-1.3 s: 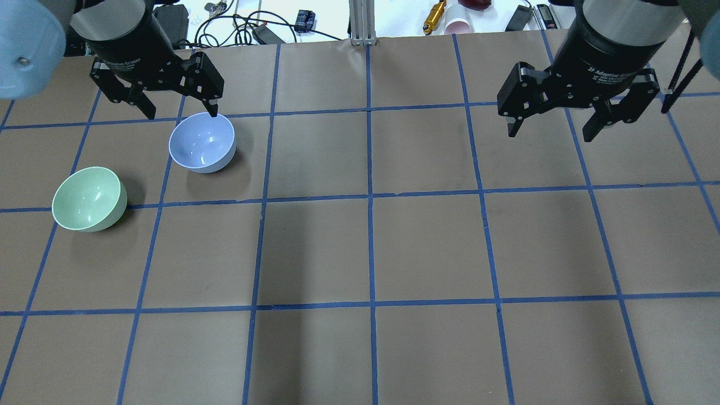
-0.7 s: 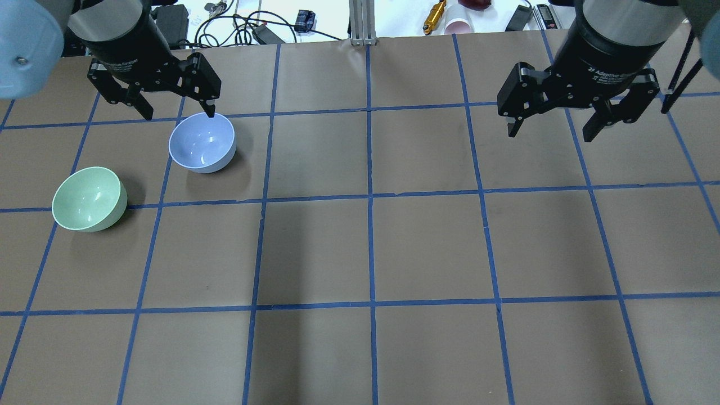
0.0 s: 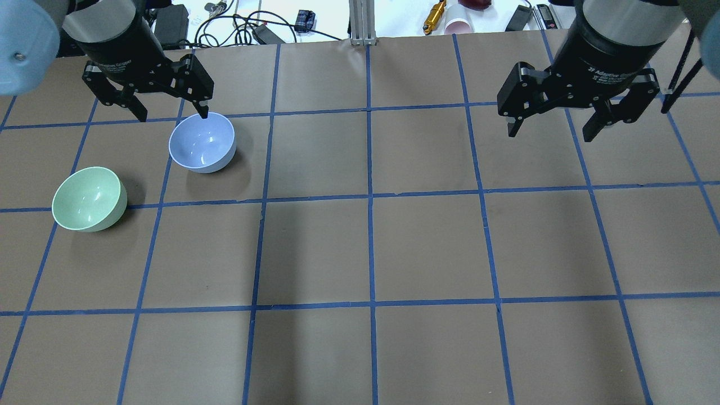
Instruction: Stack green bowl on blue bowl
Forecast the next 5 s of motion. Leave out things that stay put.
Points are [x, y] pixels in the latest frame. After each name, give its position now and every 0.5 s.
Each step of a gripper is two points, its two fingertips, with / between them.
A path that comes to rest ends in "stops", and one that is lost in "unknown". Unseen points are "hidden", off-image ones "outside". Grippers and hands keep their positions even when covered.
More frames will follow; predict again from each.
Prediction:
robot's left gripper: [148, 117]/[204, 114] [145, 121]/[200, 117] [142, 123]/[197, 120] [114, 126]/[169, 122] [68, 152]/[119, 146] [15, 188]/[61, 182] [1, 188]/[42, 187] [18, 200]/[52, 202] [41, 215]/[72, 214] [51, 219]/[80, 217] [62, 221]/[84, 218]

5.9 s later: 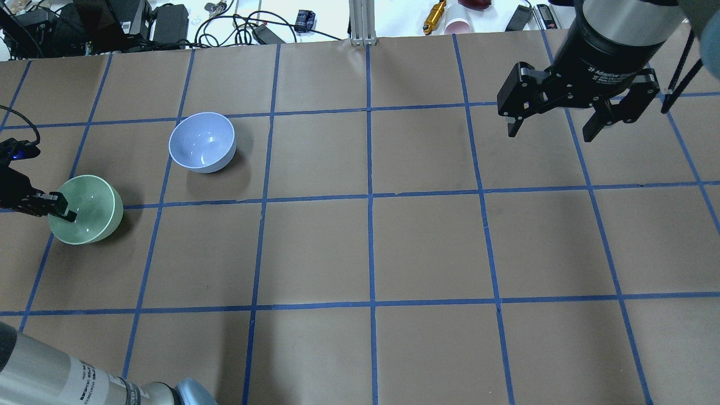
green bowl: [85, 209] [83, 192] [92, 164] [117, 130] [152, 117] [183, 112] [185, 122] [191, 129] [197, 136] stops
robot's left gripper: [71, 218]/[74, 218] [63, 202]/[65, 201] [71, 178]/[73, 178] [96, 144]/[98, 144] [150, 125]/[152, 125] [162, 128]/[164, 128] [164, 139]/[166, 138] [157, 140]/[173, 134] [135, 127]/[171, 115] [147, 99]/[195, 90] [175, 115]/[228, 110]

